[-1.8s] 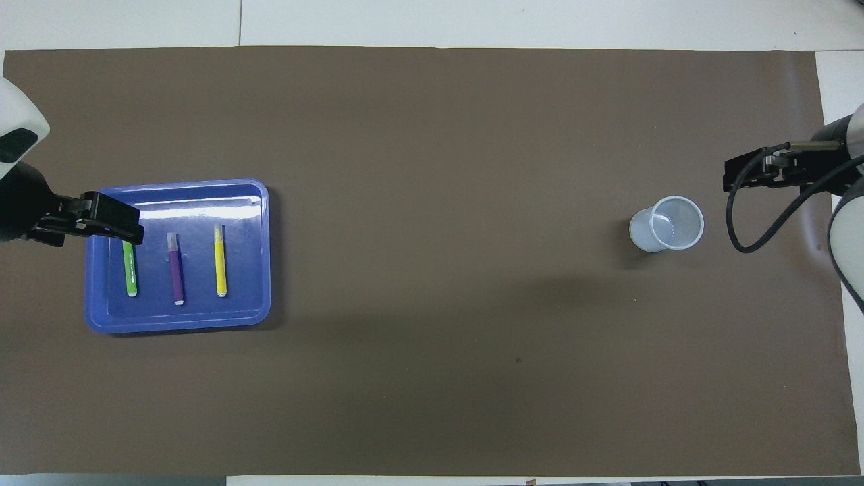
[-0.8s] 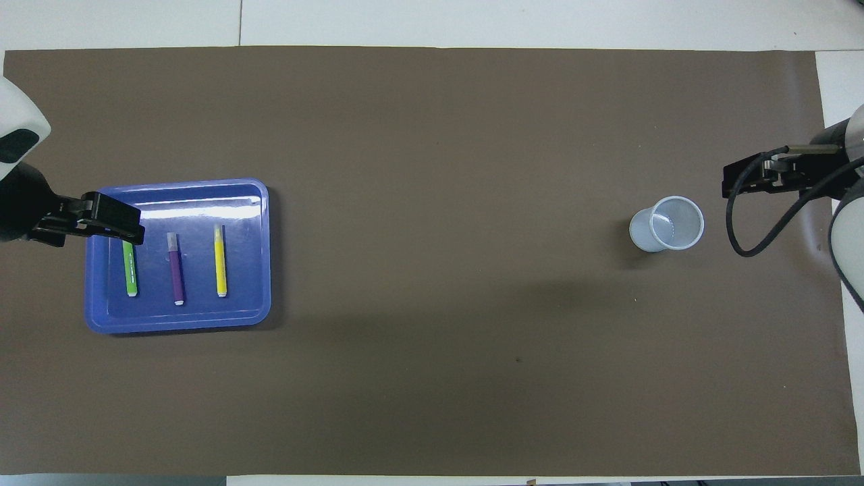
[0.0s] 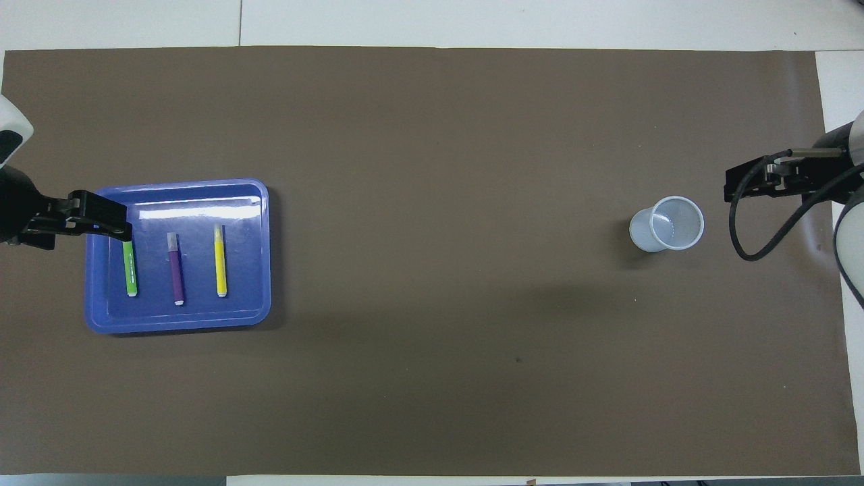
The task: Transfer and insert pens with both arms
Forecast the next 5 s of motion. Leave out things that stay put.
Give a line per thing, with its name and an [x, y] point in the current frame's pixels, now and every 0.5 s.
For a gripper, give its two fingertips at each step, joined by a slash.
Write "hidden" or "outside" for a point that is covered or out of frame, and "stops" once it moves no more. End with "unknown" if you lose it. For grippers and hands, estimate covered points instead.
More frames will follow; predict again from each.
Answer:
robot's left gripper: [123, 232]/[50, 240] [102, 253]/[44, 261] [126, 259]/[78, 267] [142, 256]/[100, 265] [149, 258]/[109, 267] [150, 259]/[118, 267] [142, 259]/[122, 263] [140, 259]/[122, 262] [135, 258]/[126, 260] [125, 259]/[116, 261] [114, 252]/[104, 256]
robot's right gripper: [806, 195]/[731, 193] [805, 196]/[731, 194] [810, 196]/[736, 193] [811, 196]/[737, 193] [819, 196]/[744, 192] [831, 201]/[753, 197] [827, 213]/[750, 210] [827, 216]/[749, 212] [821, 222]/[745, 219] stops

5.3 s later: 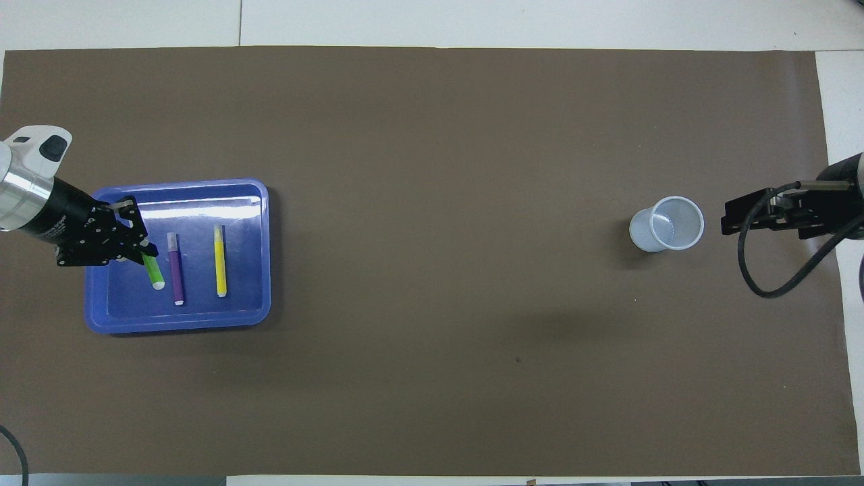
green pen: [146, 257] [249, 258] [370, 242] [441, 251] [447, 247] [449, 247] [447, 244] [449, 242] [450, 241] [456, 243] [464, 242]
robot's left gripper: [150, 251]/[141, 257] [254, 247]/[247, 257] [377, 233]/[373, 245] [442, 242]/[442, 255] [444, 237]/[446, 250] [450, 237]/[451, 249] [449, 233]/[451, 245] [450, 233]/[452, 245] [450, 232]/[452, 245] [453, 236]/[455, 248] [448, 222]/[454, 254]
robot's right gripper: [805, 229]/[731, 226] [704, 210]/[640, 200] [598, 231]/[537, 214] [548, 227]/[487, 207] [525, 238]/[465, 221] [522, 247]/[462, 231] [513, 254]/[452, 240] [506, 239]/[455, 226] [504, 240]/[457, 228] [480, 240]/[468, 237] [479, 241]/[467, 238]

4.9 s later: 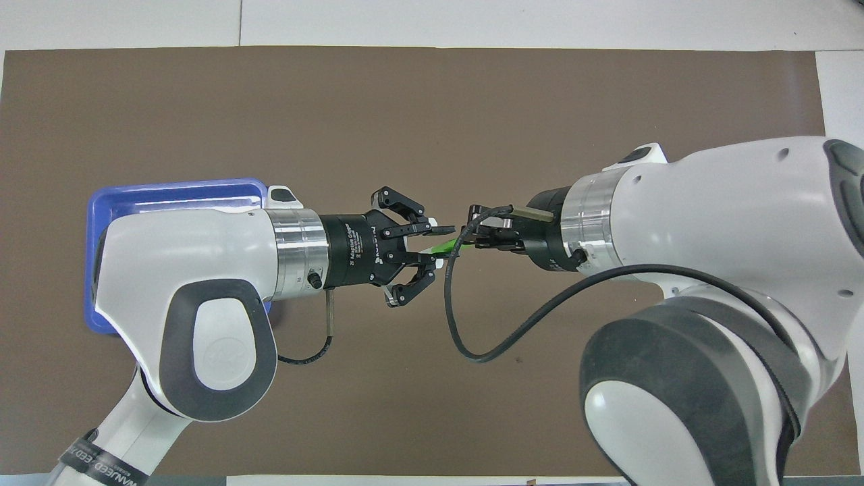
green pen: [456, 243] [490, 237] [623, 217] [687, 224] [691, 228] [680, 237] [673, 242] stops
robot's left gripper: [451, 231]/[454, 249] [433, 201]/[446, 271] [373, 191]/[381, 258] [277, 207]/[259, 268] [180, 223]/[141, 267] [172, 230]/[120, 249] [180, 232]/[131, 240] [194, 247]/[150, 254] [196, 254]/[154, 259] [190, 257]/[165, 261] [182, 258]/[173, 260]
robot's right gripper: [479, 240]/[467, 237] [506, 233]/[494, 231] [648, 203]/[637, 203] [709, 215]/[697, 218] [711, 218]/[700, 221] [699, 230]/[689, 233] [713, 226]/[675, 238] [739, 207]/[683, 223] [784, 200]/[717, 204] [796, 195]/[726, 195] [773, 203]/[702, 204]

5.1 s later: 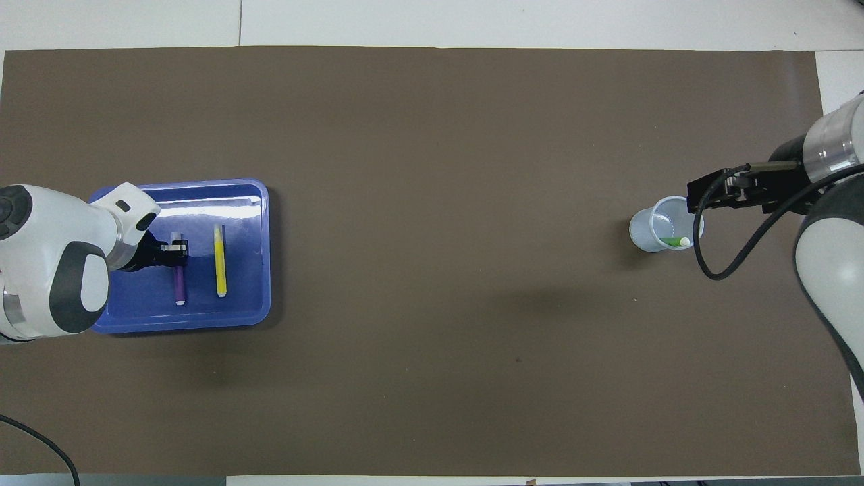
purple pen: [178, 269] [167, 269] [153, 259] [190, 243] [275, 229] [361, 241] [426, 246] [449, 235] [449, 226] stops
robot's left gripper: [182, 258]/[173, 259] [170, 258]/[162, 259] [156, 246]/[147, 249] [190, 228]/[183, 234] [277, 220]/[272, 230] [359, 233]/[355, 244] [432, 242]/[431, 253] [437, 229]/[439, 240] [439, 221]/[441, 233] stops
robot's right gripper: [765, 204]/[695, 204] [763, 204]/[692, 205] [764, 203]/[693, 204] [764, 201]/[692, 201] [721, 202]/[654, 203] [625, 203]/[564, 189] [555, 214]/[494, 193] [527, 224]/[468, 205] [512, 229]/[452, 212] [497, 227]/[448, 213] [463, 219]/[451, 216]

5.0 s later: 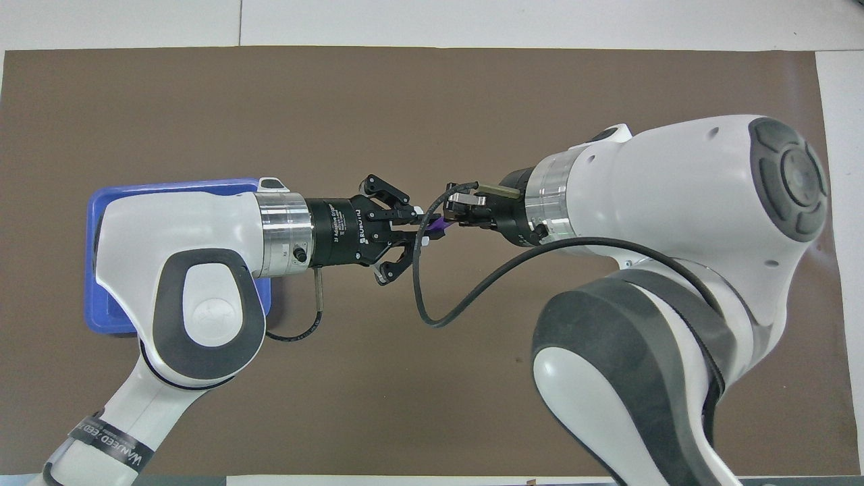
green pen: hidden hidden hidden [671, 242] [671, 242] [671, 242] [671, 242] [674, 241] [680, 239] [685, 232] [686, 227]
purple pen: [445, 221] [451, 220] [549, 197] [651, 190] [693, 196] [695, 206] [687, 213] [672, 222] [664, 229] stops
robot's left gripper: [437, 217]/[440, 229] [439, 205]/[447, 236] [419, 187]/[438, 252] [366, 174]/[382, 236] [335, 186]/[337, 249] [286, 193]/[270, 250] [256, 222]/[214, 253] [238, 243]/[188, 242] [234, 243]/[190, 239] [236, 247]/[200, 243] [227, 248]/[211, 246]
robot's right gripper: [463, 219]/[451, 216] [467, 218]/[456, 215] [562, 191]/[551, 191] [689, 180]/[679, 184] [716, 190]/[706, 195] [708, 199]/[699, 204] [700, 209]/[691, 214] [724, 196]/[679, 218] [748, 173]/[693, 196] [779, 184]/[715, 192] [785, 188]/[716, 192]

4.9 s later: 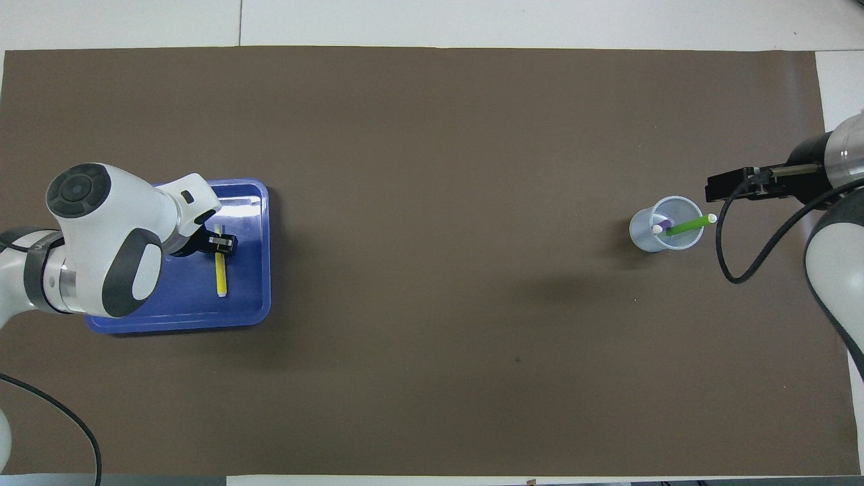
yellow pen: [220, 261] [211, 261] [197, 255] [202, 245] [271, 233] [348, 225] [415, 221] [425, 220] [437, 220] stops
robot's left gripper: [229, 249]/[205, 246] [220, 247]/[211, 246] [197, 238]/[188, 238] [198, 224]/[189, 227] [262, 215]/[256, 224] [343, 214]/[339, 226] [403, 218]/[402, 230] [416, 220]/[417, 231] [423, 218]/[425, 230] stops
robot's right gripper: [780, 189]/[712, 193] [791, 191]/[720, 195] [748, 199]/[675, 202] [737, 203]/[664, 206] [635, 226]/[569, 216] [551, 243]/[486, 222] [513, 235]/[450, 210] [495, 228]/[435, 203] [489, 223]/[433, 199] [459, 217]/[447, 213] [458, 217]/[447, 213]

